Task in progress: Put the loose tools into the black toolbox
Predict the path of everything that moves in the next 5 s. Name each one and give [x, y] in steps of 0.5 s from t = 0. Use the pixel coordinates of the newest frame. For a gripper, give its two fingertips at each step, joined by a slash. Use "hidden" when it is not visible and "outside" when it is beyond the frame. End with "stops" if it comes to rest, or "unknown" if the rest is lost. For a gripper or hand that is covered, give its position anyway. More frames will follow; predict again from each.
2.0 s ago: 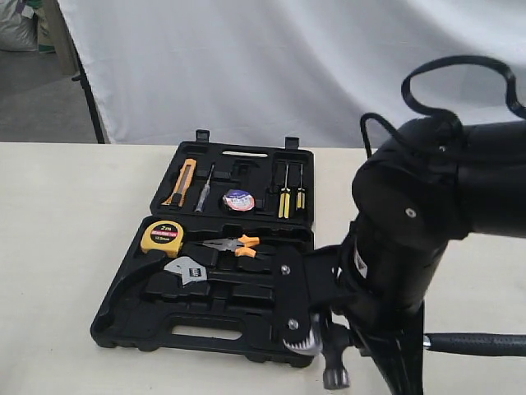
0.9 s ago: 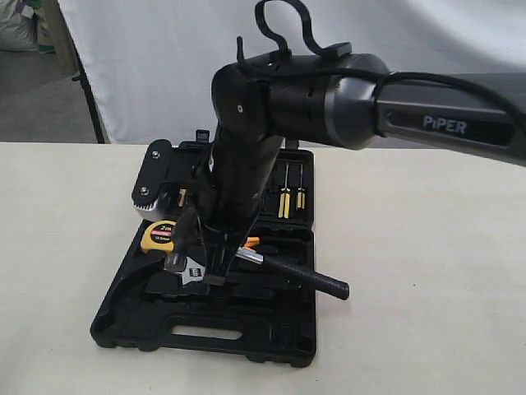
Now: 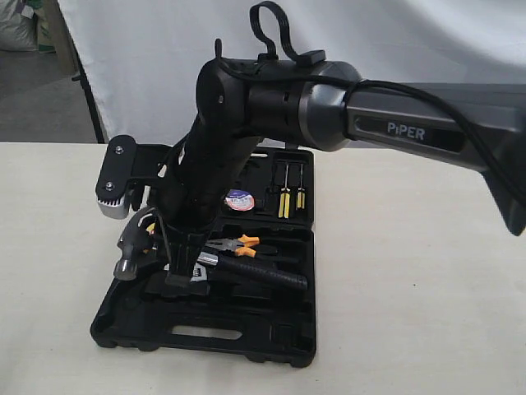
black-handled claw hammer: [210, 260] [215, 272] [212, 273] [215, 289] [202, 284] [208, 297] [207, 300] [207, 300] [207, 302] stops
robot's right gripper: [164, 257]/[166, 244] [164, 268]/[166, 255] [164, 268]/[167, 255] [165, 289]/[168, 276] [150, 280]/[154, 267] [157, 294]/[160, 282] [157, 302]/[161, 290] [155, 300]/[159, 287] [143, 284]/[154, 251] [162, 314]/[162, 314] [159, 240]/[159, 240]

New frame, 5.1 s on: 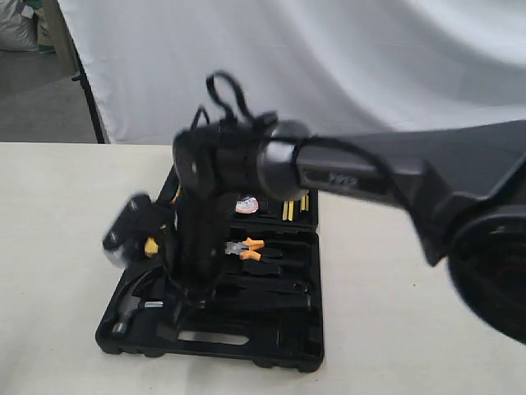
robot's right gripper: [179, 292]/[179, 292] [206, 294]/[206, 294] [202, 312]/[202, 312] [195, 284]/[195, 284] [180, 158]/[180, 158] [229, 108]/[229, 108] [343, 147]/[343, 147] [397, 292]/[397, 292] [400, 342]/[401, 342] [408, 380]/[408, 380] [411, 365]/[411, 365]

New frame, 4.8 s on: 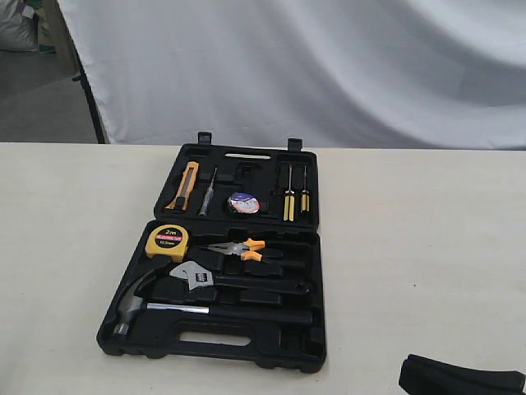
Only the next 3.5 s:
robot's right gripper: [410, 366]/[410, 366] [411, 365]/[411, 365] outside outside stops

